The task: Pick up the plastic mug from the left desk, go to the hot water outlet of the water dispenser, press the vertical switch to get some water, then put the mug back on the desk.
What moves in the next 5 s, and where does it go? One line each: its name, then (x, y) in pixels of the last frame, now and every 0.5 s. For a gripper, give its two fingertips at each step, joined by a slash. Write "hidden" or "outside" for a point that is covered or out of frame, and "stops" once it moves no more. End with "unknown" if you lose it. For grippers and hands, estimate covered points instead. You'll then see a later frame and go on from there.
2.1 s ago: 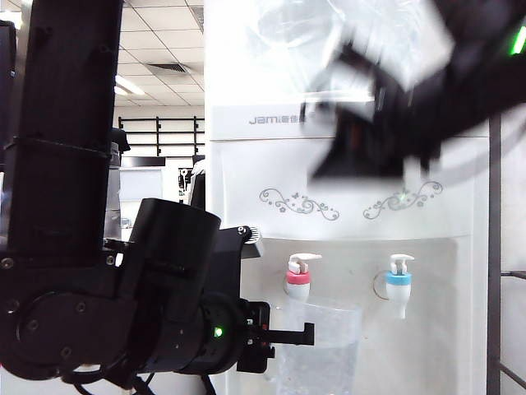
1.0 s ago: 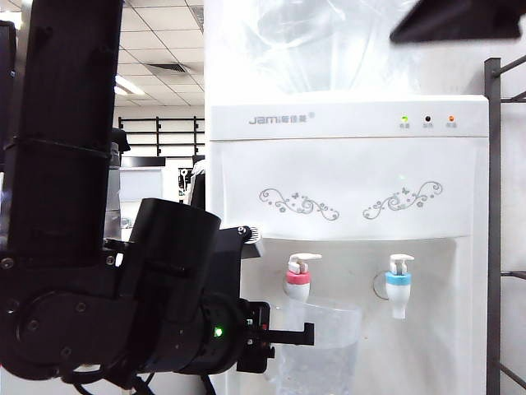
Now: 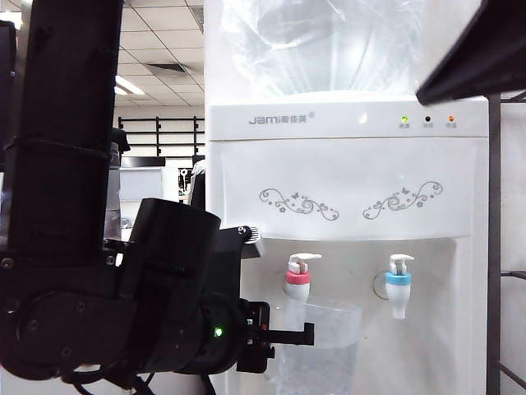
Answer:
clear plastic mug: (315, 359) (315, 359) (315, 359) (316, 359) (315, 361) (314, 362) (310, 366) (309, 369) (313, 363) stops
robot's left gripper: (268, 335)/(271, 335) (268, 335)/(271, 335) (268, 335)/(271, 335) (273, 336)/(276, 336) (273, 341)/(277, 341) (272, 347)/(276, 347) (265, 354)/(269, 355) (265, 355)/(269, 355) (271, 346)/(274, 346) stops

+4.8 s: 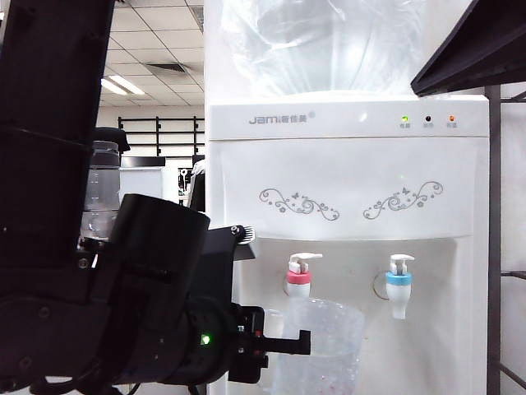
clear plastic mug: (314, 361) (314, 361) (314, 361) (314, 361) (316, 362) (331, 383) (347, 393) (346, 388) (355, 357) (360, 326) (362, 319)
robot's left gripper: (271, 345)/(274, 346) (270, 345)/(274, 346) (270, 346)/(274, 346) (271, 345)/(275, 346) (272, 346)/(276, 346) (268, 357)/(272, 357) (291, 375)/(295, 376) (291, 369)/(295, 370) (298, 331)/(302, 332) (303, 304)/(307, 304) (304, 294)/(308, 294)

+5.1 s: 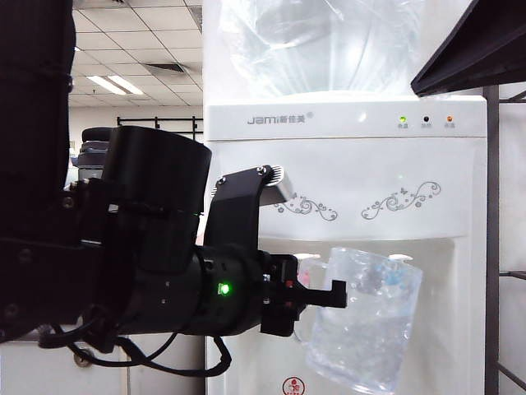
clear plastic mug: (362, 318) (361, 316) (371, 306) (380, 302) (391, 301) (382, 307) (345, 293) (312, 268) (291, 225) (261, 182) (227, 167)
robot's left gripper: (304, 294)/(308, 295) (304, 292)/(308, 292) (312, 282)/(315, 282) (319, 268)/(323, 268) (332, 270)/(336, 270) (323, 274)/(328, 275) (288, 269)/(292, 269) (256, 245)/(260, 245) (233, 205)/(237, 205) (210, 180)/(214, 180) (175, 156)/(179, 156)

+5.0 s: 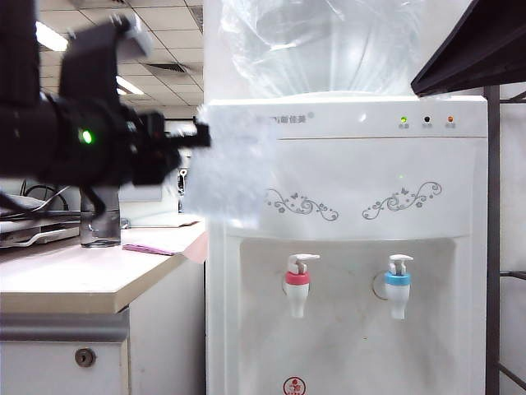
clear plastic mug: (230, 166) (155, 184) (93, 192) (36, 204) (56, 195) (75, 191) (83, 212) (90, 227) (91, 236) stops
robot's left gripper: (176, 157)/(180, 157) (115, 159)/(119, 159) (47, 185)/(51, 185) outside (3, 179)/(7, 179) (24, 175)/(28, 175) (32, 210)/(36, 210) (44, 219)/(48, 219) (42, 235)/(46, 235) stops

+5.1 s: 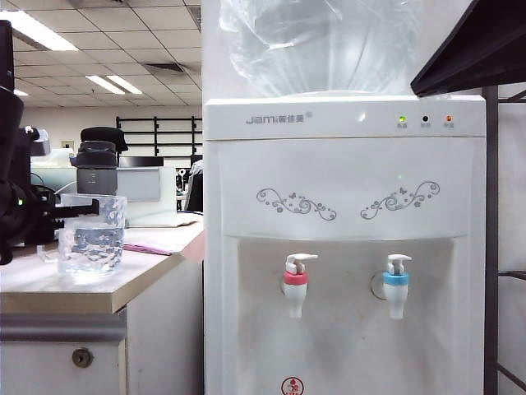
clear plastic mug: (88, 235) (66, 233) stops
robot's left gripper: (38, 231)/(42, 230) (13, 226)/(17, 226) (5, 229)/(22, 229) outside/(24, 236) outside/(24, 237) outside/(20, 232) outside/(18, 238) outside/(23, 230) outside outside outside
robot's right gripper: (415, 85)/(415, 85) (415, 86)/(415, 86) (415, 86)/(415, 86) (415, 85)/(415, 85) (415, 86)/(415, 86) (415, 86)/(415, 86) (415, 85)/(415, 85) (415, 85)/(415, 85) (415, 85)/(415, 86) (415, 85)/(415, 85) (434, 68)/(434, 68)

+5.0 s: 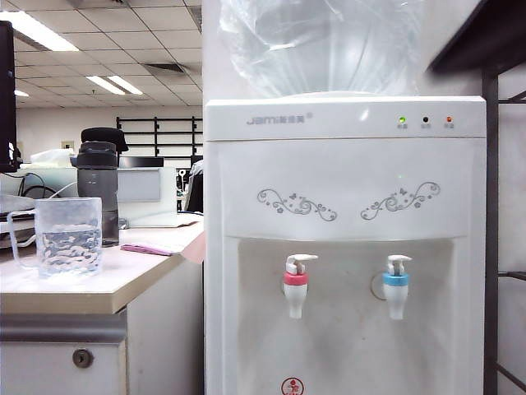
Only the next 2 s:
robot's right gripper: (428, 74)/(428, 74) outside outside outside outside

